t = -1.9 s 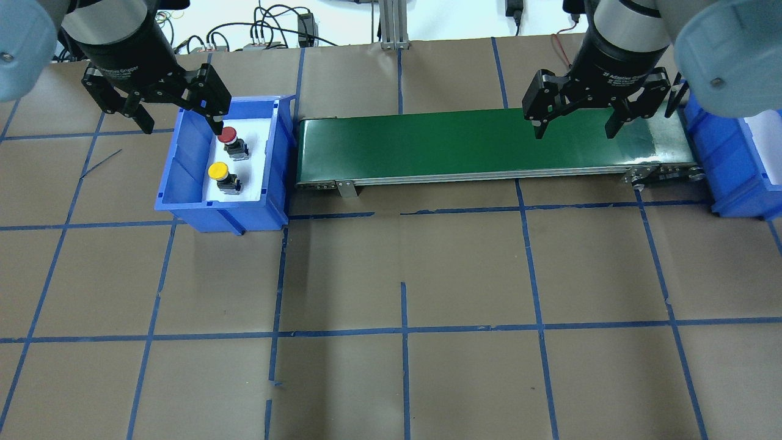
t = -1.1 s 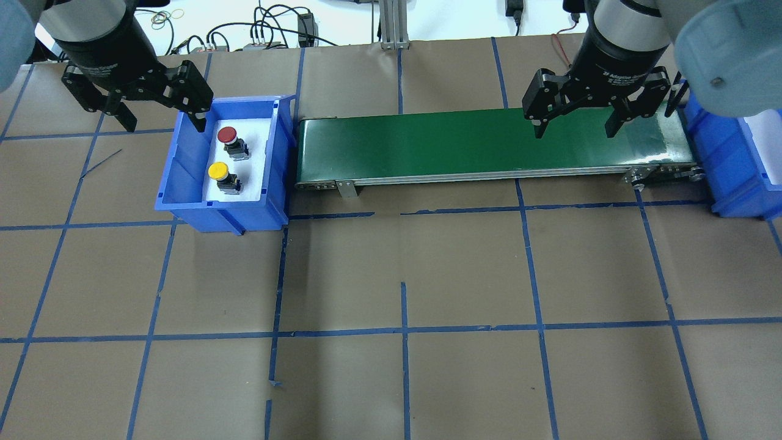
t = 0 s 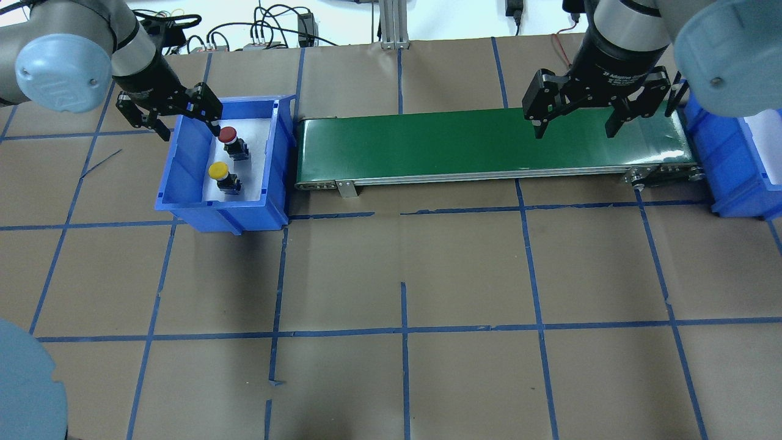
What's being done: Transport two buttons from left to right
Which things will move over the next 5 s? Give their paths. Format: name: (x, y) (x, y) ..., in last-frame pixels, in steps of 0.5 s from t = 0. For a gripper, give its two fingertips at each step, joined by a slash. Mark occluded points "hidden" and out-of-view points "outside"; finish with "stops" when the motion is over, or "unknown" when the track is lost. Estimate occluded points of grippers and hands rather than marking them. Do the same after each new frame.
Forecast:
yellow push button: (225, 177) (225, 177) (225, 177) (225, 177) (225, 177) (221, 171) (216, 164) (237, 151) (273, 134) (308, 117) (322, 123)
robot's left gripper: (169, 136)/(215, 131) (185, 166)/(230, 159) (193, 174)/(236, 167) (197, 176)/(239, 169) (200, 177)/(240, 171) (211, 176)/(235, 172) (211, 167)/(230, 164) (185, 141)/(209, 139) (220, 111)/(245, 107) (297, 112)/(318, 107) (313, 123)/(333, 118)

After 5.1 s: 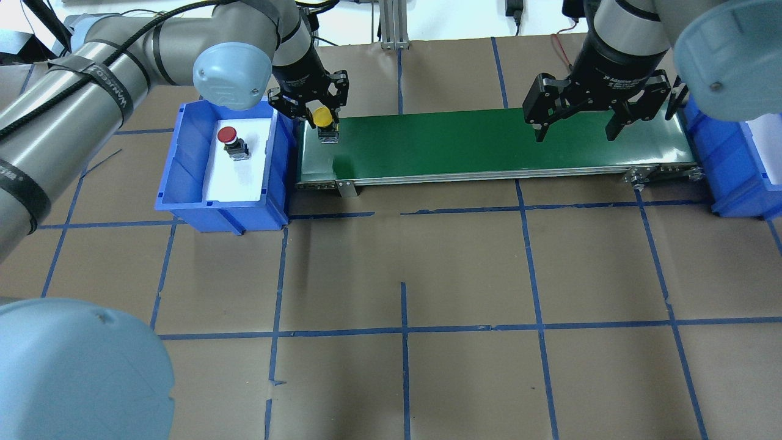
yellow push button: (325, 125) (332, 125) (341, 126) (355, 129) (385, 133) (391, 133) (397, 133) (403, 133) (408, 132) (415, 132) (421, 132)
robot's left gripper: (315, 124)/(335, 119) (323, 124)/(342, 119) (326, 123)/(345, 118) (320, 123)/(350, 115) (309, 117)/(353, 104) (268, 101)/(316, 93) (197, 97)/(252, 93) (157, 121)/(216, 116) (145, 129)/(206, 126) stops

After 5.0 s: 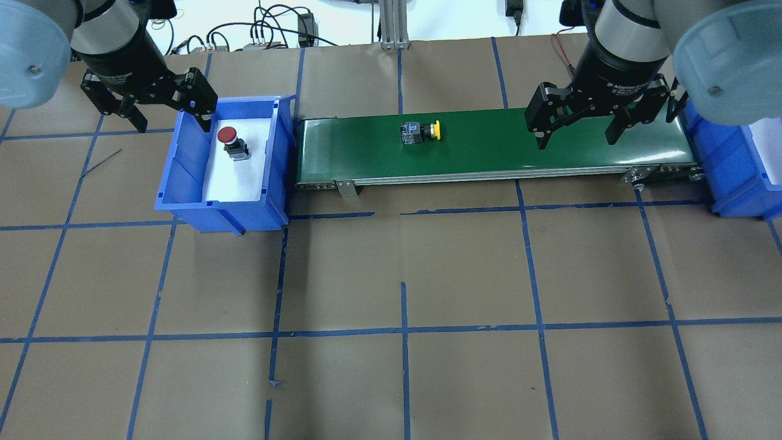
yellow push button: (420, 132) (427, 131) (432, 131) (438, 131) (444, 131) (450, 130) (456, 130) (462, 130) (468, 130) (473, 128) (479, 128)
robot's left gripper: (148, 128)/(207, 127) (148, 128)/(207, 128) (148, 128)/(207, 128) (150, 114)/(207, 115) (155, 111)/(211, 111) (159, 89)/(212, 91) (182, 85)/(227, 87) (200, 119)/(242, 120) (202, 121)/(244, 122) (205, 127)/(246, 129) (209, 136)/(249, 137)

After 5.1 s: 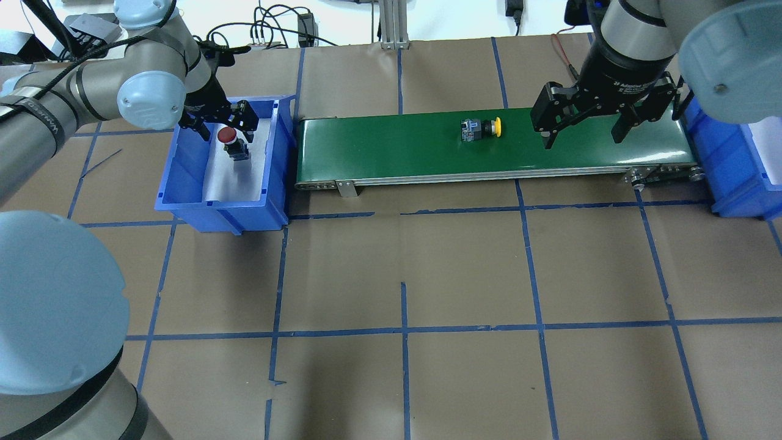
yellow push button: (480, 128) (486, 128) (493, 128) (499, 127) (505, 127) (511, 127) (518, 126) (524, 126) (532, 126) (538, 125) (545, 125)
red push button: (233, 143) (231, 140) (218, 121) (219, 95) (296, 109) (328, 119) (352, 129) (370, 134) (377, 134) (383, 134) (390, 133)
robot's left gripper: (209, 137)/(249, 138) (219, 135)/(241, 136) (200, 112)/(220, 113) (198, 86)/(223, 84) (290, 103)/(311, 100) (308, 119)/(328, 116) (309, 120)/(335, 116) (297, 111)/(342, 103) (230, 92)/(281, 91) (185, 98)/(241, 97) (156, 111)/(213, 112)
robot's right gripper: (549, 143)/(612, 138) (547, 144)/(611, 138) (546, 143)/(609, 138) (548, 143)/(611, 137) (549, 143)/(612, 137) (571, 132)/(632, 121) (590, 81)/(644, 64) (610, 79)/(649, 55) (628, 106)/(647, 75) (636, 112)/(641, 78) (647, 113)/(643, 77)

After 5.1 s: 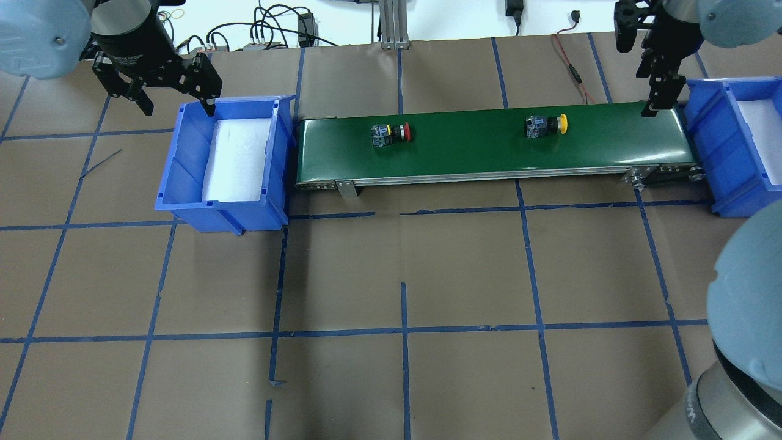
yellow push button: (546, 125) (553, 125) (559, 124) (565, 123) (572, 123) (579, 123) (586, 123) (593, 122) (599, 122) (608, 120) (627, 107)
red push button: (391, 133) (398, 133) (404, 133) (410, 133) (416, 132) (423, 132) (430, 131) (437, 131) (444, 131) (451, 131) (457, 130)
robot's left gripper: (154, 112)/(211, 112) (152, 112)/(209, 113) (149, 120)/(206, 122) (141, 127)/(199, 130) (142, 127)/(200, 131) (141, 132)/(200, 135) (142, 137)/(201, 141) (142, 144)/(202, 148) (147, 161)/(205, 164) (146, 155)/(205, 158) (154, 155)/(212, 155)
robot's right gripper: (648, 114)/(643, 77) (646, 115)/(640, 78) (647, 109)/(631, 73) (633, 117)/(613, 82) (627, 123)/(609, 89) (630, 124)/(615, 89) (630, 125)/(616, 91) (627, 131)/(613, 96) (622, 139)/(609, 104) stops

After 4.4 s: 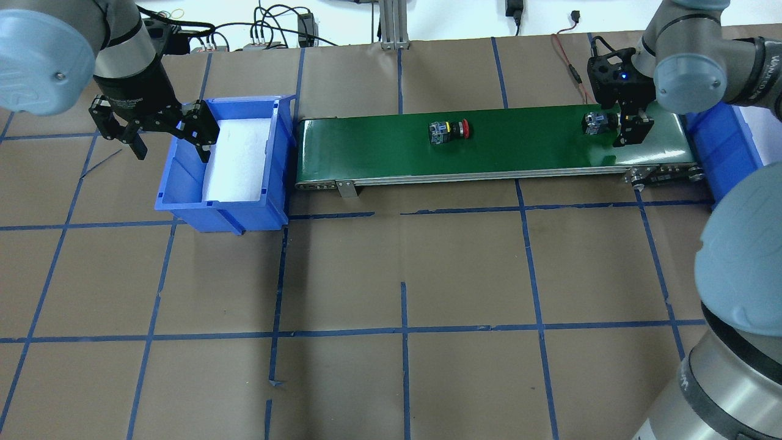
yellow push button: (605, 122) (624, 109) (643, 95) (661, 81) (774, 80) (781, 131) (780, 145) (780, 160) (780, 166) stops
red push button: (450, 131) (456, 130) (463, 130) (469, 130) (476, 129) (483, 128) (490, 128) (497, 128) (504, 128) (511, 127) (518, 127)
robot's left gripper: (147, 156)/(205, 159) (150, 155)/(209, 156) (165, 156)/(222, 151) (150, 157)/(208, 150) (143, 169)/(201, 163) (134, 172)/(193, 169) (119, 175)/(181, 173) (129, 175)/(191, 170) (132, 159)/(192, 156) stops
robot's right gripper: (618, 143)/(607, 108) (617, 142)/(607, 108) (615, 131)/(610, 114) (660, 92)/(656, 77) outside outside (773, 173)/(767, 159) outside/(771, 140) outside/(778, 84) (683, 117)/(670, 75) (632, 125)/(620, 86)

